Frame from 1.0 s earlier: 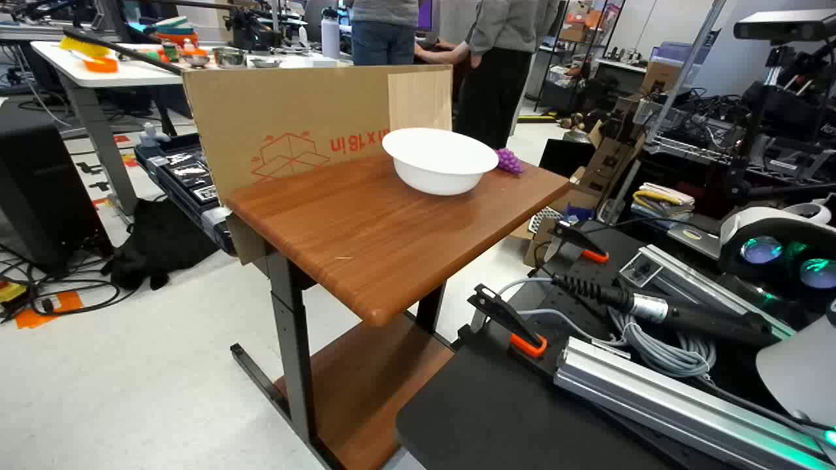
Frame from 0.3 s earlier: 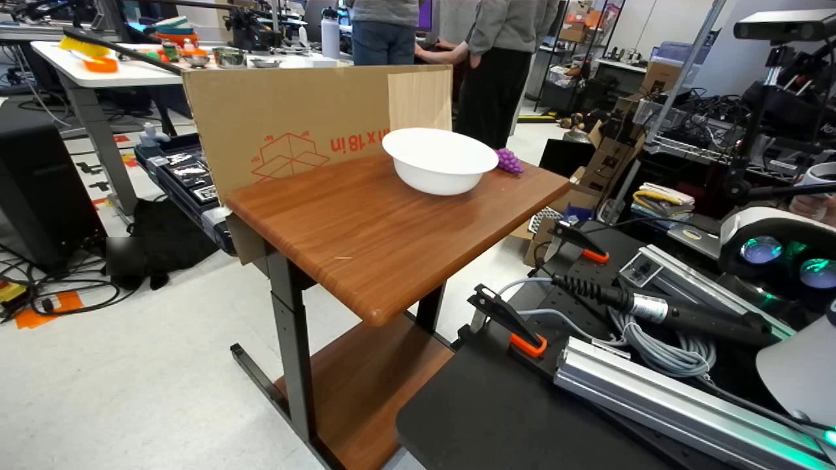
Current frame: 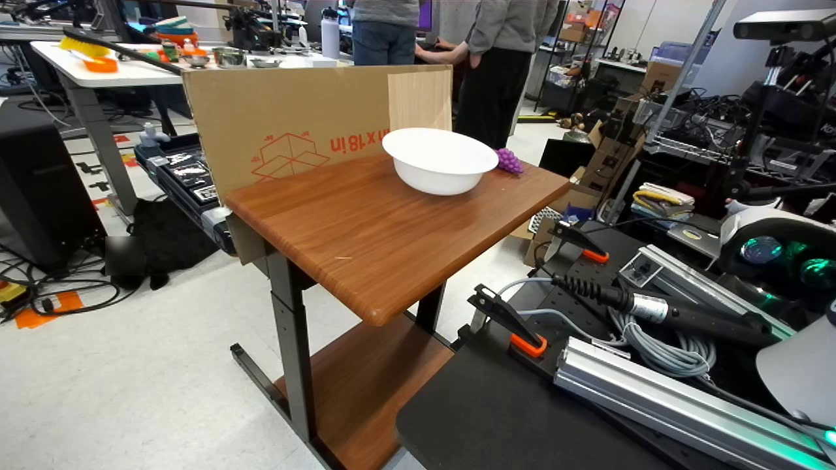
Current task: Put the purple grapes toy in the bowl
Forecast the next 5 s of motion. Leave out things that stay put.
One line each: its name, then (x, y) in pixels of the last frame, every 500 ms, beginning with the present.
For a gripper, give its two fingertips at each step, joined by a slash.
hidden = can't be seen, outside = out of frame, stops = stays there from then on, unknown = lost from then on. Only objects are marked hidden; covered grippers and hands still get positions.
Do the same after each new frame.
purple grapes toy: (508, 162) (508, 162) (508, 162) (508, 162) (508, 162) (508, 162) (508, 162) (507, 159) (505, 151) (493, 128) (456, 126)
gripper: outside (587, 14)/outside (543, 70)/(514, 61) (531, 72)/(501, 65) (534, 129)/(502, 130) (533, 144)/(500, 147) (519, 147)/(486, 149) (519, 156)/(485, 158) (515, 164)/(496, 163) (501, 125)/(484, 124) (456, 126)/(438, 125)

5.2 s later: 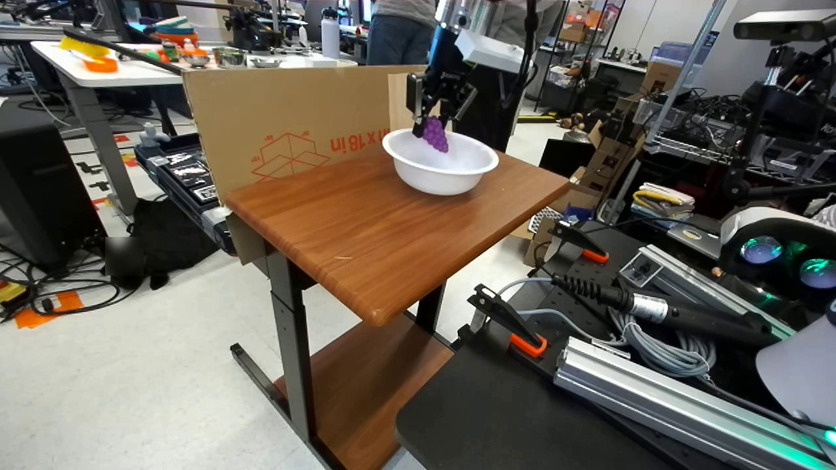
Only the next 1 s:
purple grapes toy: (435, 134) (416, 166) (422, 167)
gripper: (436, 136)/(417, 136) (423, 153)/(398, 154) (472, 113)/(436, 111)

